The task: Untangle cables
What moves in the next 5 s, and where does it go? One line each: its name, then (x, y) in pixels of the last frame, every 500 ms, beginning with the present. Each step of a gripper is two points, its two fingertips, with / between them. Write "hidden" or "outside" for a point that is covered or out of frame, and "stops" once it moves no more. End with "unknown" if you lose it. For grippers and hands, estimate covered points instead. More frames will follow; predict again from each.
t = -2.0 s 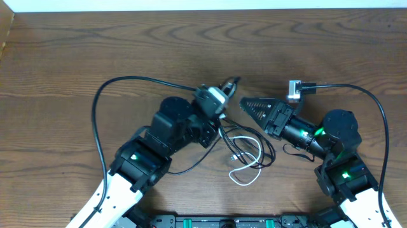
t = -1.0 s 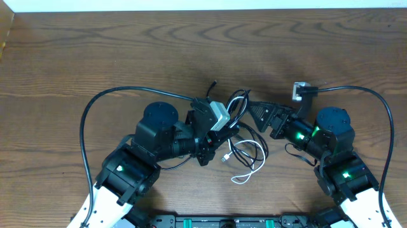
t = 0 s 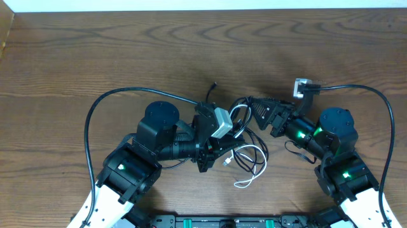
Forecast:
white cable: (245, 146) (245, 144) (248, 146) (250, 148) (250, 150) (244, 146) (232, 139) (230, 139) (228, 139) (230, 140) (235, 141)
black cables: (237, 138) (237, 137) (239, 138) (239, 139) (238, 140) (233, 140) (225, 139) (223, 138) (221, 137) (222, 138) (228, 139)
robot's left gripper: (243, 139)/(244, 141) (242, 133)/(243, 134) (248, 138)/(249, 139) (251, 139)/(251, 140) (249, 134)/(250, 135) (231, 111)/(232, 112) (213, 97)/(214, 98) (212, 95)/(212, 96) (216, 97)/(217, 98) (227, 109)/(228, 110) (240, 123)/(241, 124)
robot's right gripper: (248, 100)/(261, 101) (243, 107)/(254, 106) (240, 108)/(249, 104) (233, 107)/(242, 103) (232, 109)/(232, 109) (233, 111)/(233, 111) (230, 119)/(231, 118) (228, 125)/(233, 117) (234, 119)/(242, 107) (232, 121)/(242, 107) (235, 111)/(249, 100)

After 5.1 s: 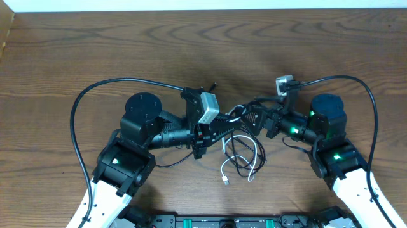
white cable: (237, 141) (234, 140) (228, 136) (226, 131) (225, 133) (227, 130) (246, 112) (263, 101) (252, 102) (240, 105) (234, 106)
black cables: (229, 139) (227, 136) (222, 134) (221, 131) (221, 131) (224, 126) (240, 113) (264, 103) (262, 106) (259, 113) (257, 117)
robot's left gripper: (240, 123)/(241, 124) (238, 119)/(238, 121) (220, 99)/(221, 100) (223, 92)/(223, 93) (222, 93)/(223, 95) (217, 90)/(218, 91) (212, 90)/(213, 91) (200, 101)/(201, 102) (184, 91)/(185, 92) (171, 88)/(185, 95) (163, 92)/(185, 102)
robot's right gripper: (237, 109)/(254, 102) (246, 106)/(268, 104) (236, 122)/(255, 109) (222, 137)/(236, 116) (209, 141)/(217, 125) (217, 129)/(217, 129) (264, 97)/(264, 97) (298, 76)/(298, 76) (297, 77)/(297, 77) (294, 81)/(305, 75) (290, 88)/(305, 81)

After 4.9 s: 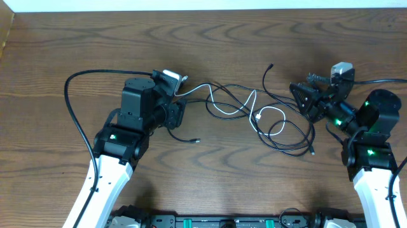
white cable: (234, 106) (233, 106) (233, 106) (233, 105) (232, 104) (243, 89) (268, 90) (280, 97) (286, 91) (303, 79) (325, 66)
black cables: (257, 117) (257, 117) (257, 117) (257, 117) (257, 117) (256, 117) (262, 120) (267, 122) stops
robot's left gripper: (165, 91)/(185, 100) (159, 105)/(182, 114) (147, 111)/(175, 116) stops
robot's right gripper: (291, 86)/(305, 78) (277, 99)/(291, 93) (252, 109)/(268, 104) (235, 114)/(250, 110) (236, 110)/(236, 110) (245, 75)/(245, 75) (284, 65)/(284, 65) (289, 78)/(289, 78) (295, 93)/(295, 93) (342, 54)/(342, 54) (396, 18)/(396, 18)

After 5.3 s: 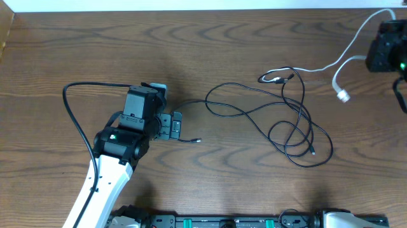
white cable: (338, 58) (332, 67) (334, 84) (337, 81) (315, 91) (311, 92) (311, 93) (308, 94) (300, 94) (297, 93) (295, 87)
robot's right gripper: (379, 27)/(379, 27) (366, 46)/(366, 46) (380, 61)/(380, 61) (385, 60)/(388, 60) (356, 66)/(378, 68) (332, 57)/(351, 56) (303, 78)/(319, 73) (285, 87)/(300, 79) (271, 84)/(286, 73) (264, 79)/(268, 75) (272, 84)/(272, 84)

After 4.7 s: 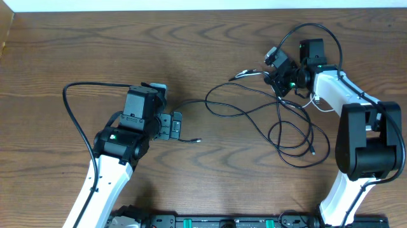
white cable: (296, 93) (295, 83) (300, 97) (305, 111) (294, 108) (284, 117) (285, 118) (301, 118) (288, 113) (284, 115) (284, 115)
robot's right gripper: (265, 80)/(265, 80) (282, 62)/(282, 62) (297, 66)/(297, 66) (329, 83)/(329, 83) (301, 71)/(301, 71) (282, 98)/(282, 98) (292, 96)/(292, 96) (331, 97)/(331, 97) (290, 79)/(294, 77) (272, 85)/(286, 76) (250, 88)/(260, 79)

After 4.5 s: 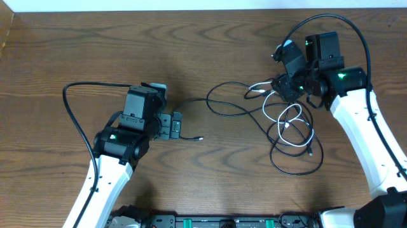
white cable: (284, 115) (284, 115) (284, 115) (285, 118) (286, 120) (288, 121) (290, 122) (285, 115) (287, 97) (293, 87) (300, 90)
robot's right gripper: (272, 85)/(286, 76) (250, 88)/(260, 79) (241, 83)/(250, 75) (252, 95)/(259, 88) (255, 98)/(262, 91) (256, 106)/(261, 101) (259, 107)/(259, 107) (258, 89)/(258, 89) (268, 54)/(268, 54) (295, 33)/(295, 33) (313, 41)/(313, 41)

